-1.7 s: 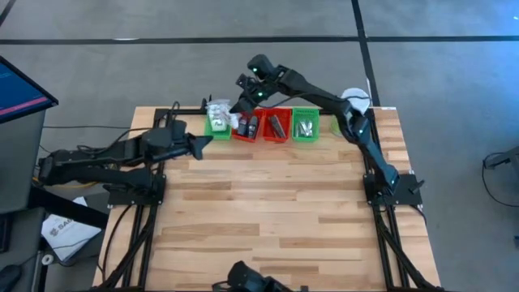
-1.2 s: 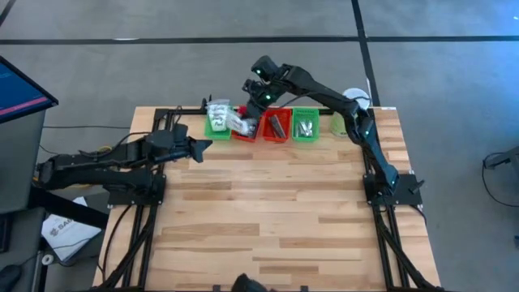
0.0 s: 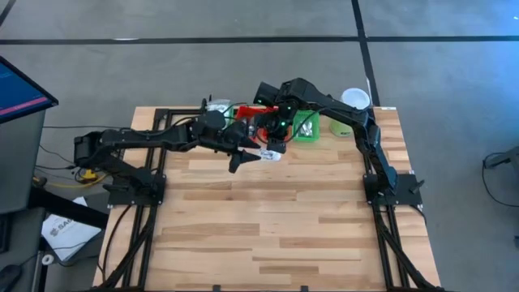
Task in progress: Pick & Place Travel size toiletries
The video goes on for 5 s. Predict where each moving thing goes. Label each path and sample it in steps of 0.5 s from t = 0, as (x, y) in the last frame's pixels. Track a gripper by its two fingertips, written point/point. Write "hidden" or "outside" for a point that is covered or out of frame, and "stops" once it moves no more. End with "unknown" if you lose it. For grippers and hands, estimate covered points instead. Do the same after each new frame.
white toiletry packet in clear wrap: (268, 154) (268, 154) (268, 158) (262, 149) (257, 140) (251, 131) (226, 118) (217, 119) (216, 128) stops
robot's left gripper: (260, 149)/(261, 158) (257, 148)/(259, 158) (258, 147)/(259, 154) (259, 151)/(259, 152) (258, 150)/(258, 150) (245, 128)/(245, 128) (221, 111)/(221, 111) (211, 113)/(211, 113) (211, 124)/(211, 124) (211, 118)/(211, 119) (211, 118)/(214, 122)
robot's right gripper: (269, 149)/(269, 149) (270, 150)/(270, 150) (269, 151)/(269, 151) (268, 151)/(268, 151) (264, 148)/(265, 144) (267, 132)/(269, 125) (269, 127)/(271, 121) stops

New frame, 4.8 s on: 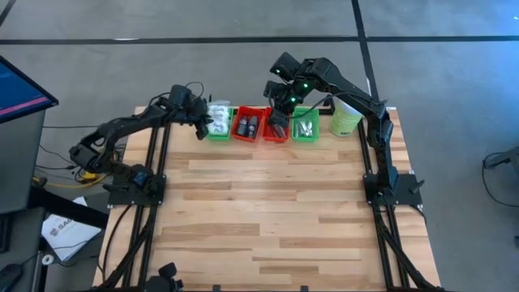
white toiletry packet in clear wrap: (217, 127) (219, 129) (221, 129) (224, 130) (227, 131) stops
green basket of white packets: (219, 124) (220, 124) (222, 124) (224, 125) (227, 125) stops
robot's left gripper: (212, 119)/(213, 121) (210, 113)/(213, 118) (204, 115)/(204, 115) (205, 128)/(205, 128) (216, 133)/(216, 133) (212, 123)/(212, 123) (223, 125)/(223, 125) (236, 161)/(236, 161) (231, 210)/(231, 210) (233, 209)/(233, 209) (232, 218)/(232, 218)
robot's right gripper: (268, 124)/(269, 119) (277, 118)/(279, 114) (297, 113)/(297, 113) (297, 119)/(297, 119) (299, 121)/(299, 121) (299, 119)/(299, 119) (282, 118)/(282, 118) (263, 151)/(263, 151) (285, 228)/(285, 228) (285, 236)/(285, 236) (285, 242)/(285, 242)

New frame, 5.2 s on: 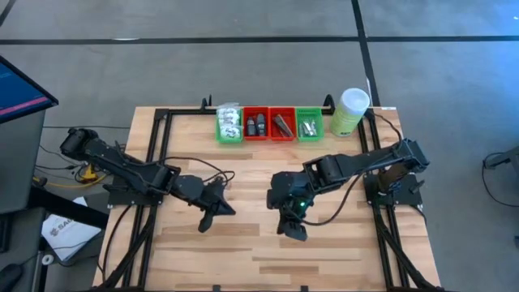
robot's left gripper: (235, 214)/(235, 214) (233, 194)/(233, 194) (233, 209)/(233, 209) (235, 210)/(235, 210) (237, 204)/(237, 204) (239, 195)/(239, 195) (240, 191)/(240, 191) (242, 181)/(242, 181) (243, 171)/(243, 171) (244, 164)/(244, 164) (243, 148)/(243, 148)
robot's right gripper: (279, 235)/(279, 235) (268, 224)/(268, 224) (284, 223)/(284, 223) (307, 252)/(307, 252) (295, 241)/(295, 241) (296, 219)/(296, 219) (295, 212)/(295, 212) (295, 195)/(295, 195) (316, 186)/(316, 186) (327, 173)/(327, 173) (341, 150)/(341, 150)

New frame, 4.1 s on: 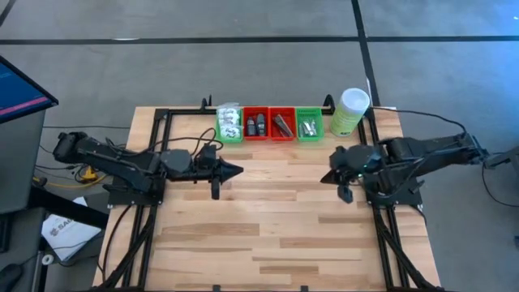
robot's left gripper: (243, 169)/(243, 169) (244, 161)/(244, 161) (243, 146)/(243, 146) (242, 144)/(242, 144) (242, 145)/(242, 145) (243, 146)/(243, 146) (231, 152)/(231, 152) (206, 146)/(206, 146) (190, 147)/(190, 147) (185, 145)/(185, 145) (185, 145)/(185, 145)
robot's right gripper: (320, 183)/(320, 183) (329, 169)/(329, 169) (342, 148)/(342, 148) (334, 152)/(334, 152) (328, 153)/(328, 153) stops

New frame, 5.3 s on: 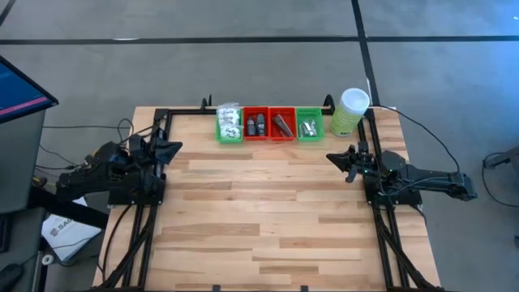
robot's left gripper: (184, 144)/(184, 144) (189, 147)/(189, 147) (203, 159)/(203, 159) stops

